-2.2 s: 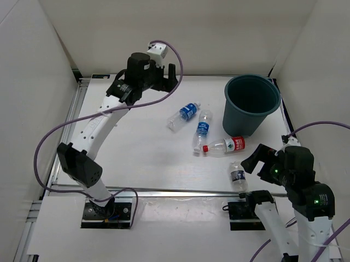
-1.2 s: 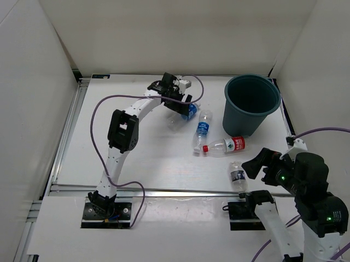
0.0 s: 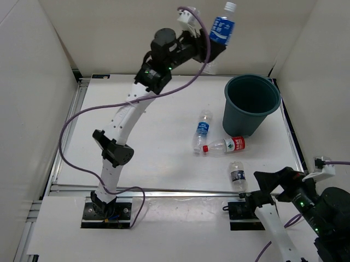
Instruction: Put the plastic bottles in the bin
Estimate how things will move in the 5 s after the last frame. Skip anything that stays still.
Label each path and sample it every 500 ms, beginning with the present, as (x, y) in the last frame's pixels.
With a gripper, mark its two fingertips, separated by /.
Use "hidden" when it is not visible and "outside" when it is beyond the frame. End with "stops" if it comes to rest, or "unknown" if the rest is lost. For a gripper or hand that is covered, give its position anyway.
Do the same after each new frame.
wide blue-label bottle with white cap: (220, 38) (241, 67) (248, 79) (253, 100) (248, 104) (246, 103) (250, 104) (248, 103) stops
slim clear bottle with blue label: (202, 132) (202, 132) (202, 132) (202, 132) (202, 132) (202, 132) (202, 132) (197, 129) (198, 104) (229, 78) (241, 70)
robot's left gripper: (214, 42)/(224, 46) (237, 71)/(245, 72) (246, 66)/(256, 68) (242, 80)/(256, 85) (185, 94)/(199, 100) (193, 121)/(205, 125) (199, 123)/(211, 127) (199, 128)/(207, 130) (195, 103)/(204, 106) (238, 53)/(249, 56) (240, 63)/(250, 65)
robot's right gripper: (257, 171)/(276, 174) (264, 175)/(281, 176) (264, 176)/(280, 177) (266, 181)/(282, 180) (267, 185)/(281, 183) (267, 185)/(280, 183) (265, 186)/(279, 183) (263, 187)/(276, 183) (258, 186)/(272, 183) (259, 187)/(273, 184) (266, 188)/(279, 183)

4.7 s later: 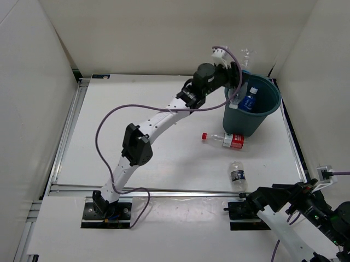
wide blue-label bottle with white cap: (247, 103) (247, 102) (247, 103) (248, 104) (255, 107) (255, 108) (255, 108) (255, 108) (255, 108) (256, 104) (257, 102)
slim clear bottle with blue label: (241, 79) (241, 66) (240, 66) (239, 69) (248, 102) (249, 104) (249, 104) (249, 104) (249, 104) (250, 103) (250, 102)
dark teal bin: (250, 105) (252, 104) (252, 104) (252, 104) (252, 104) (252, 104) (252, 104) (252, 104) (252, 104) (254, 101) (255, 99)
robot's left gripper: (239, 72)/(249, 74) (239, 59)/(249, 61) (237, 51)/(247, 52) (234, 61)/(246, 62) (238, 72)/(254, 76) (198, 117)/(216, 128) (159, 139)/(179, 144) (155, 144)/(176, 146) (150, 146)/(170, 146) (145, 148)/(164, 148) (143, 149)/(162, 149)
robot's right gripper: (260, 187)/(273, 184) (266, 188)/(278, 183) (263, 188)/(276, 182) (256, 190)/(270, 183) (260, 183)/(276, 179) (247, 161)/(269, 162) (231, 153)/(254, 153) (231, 152)/(254, 151) (228, 161)/(250, 165) (231, 179)/(251, 186) (229, 183)/(248, 190)

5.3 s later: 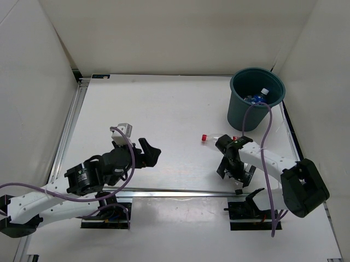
red-label bottle with red cap: (225, 141) (225, 140) (225, 140) (225, 141) (225, 141) (225, 141) (225, 141) (225, 141) (225, 145) (222, 155) (220, 117)
small black-label bottle: (237, 175) (229, 172) (236, 147) (246, 116) (256, 84) (252, 87) hidden (245, 96) (245, 96) (245, 96) hidden
robot's left gripper: (142, 150)/(159, 150) (139, 150)/(156, 150) (138, 150)/(155, 151) (135, 150)/(152, 150) (135, 150)/(153, 150) (136, 151)/(153, 151) (133, 150)/(151, 151) (131, 153)/(147, 155) (132, 155)/(148, 157) (133, 156)/(149, 158) (132, 153)/(147, 156)
robot's right gripper: (225, 178)/(243, 186) (222, 178)/(235, 183) (202, 164)/(216, 168) (233, 101)/(247, 110) (251, 78)/(263, 87) (253, 69)/(271, 80) (207, 89)/(228, 84) (201, 150)/(213, 136) (211, 145)/(225, 134) (211, 144)/(216, 141) (194, 110)/(201, 107)

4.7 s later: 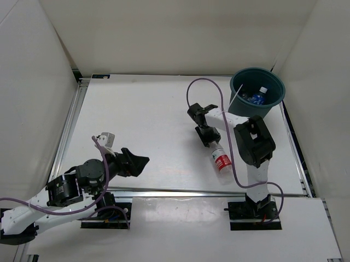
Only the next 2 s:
red-label bottle with red cap: (220, 158) (220, 98) (236, 90) (254, 87) (257, 78)
robot's left gripper: (133, 155)/(148, 158) (131, 152)/(147, 154) (137, 150)/(155, 153) (128, 142)/(147, 142) (84, 134)/(104, 123)
robot's right gripper: (210, 147)/(217, 143) (210, 74)/(219, 73) (260, 43)/(270, 45) (258, 59)/(278, 66) (219, 89)/(237, 87)

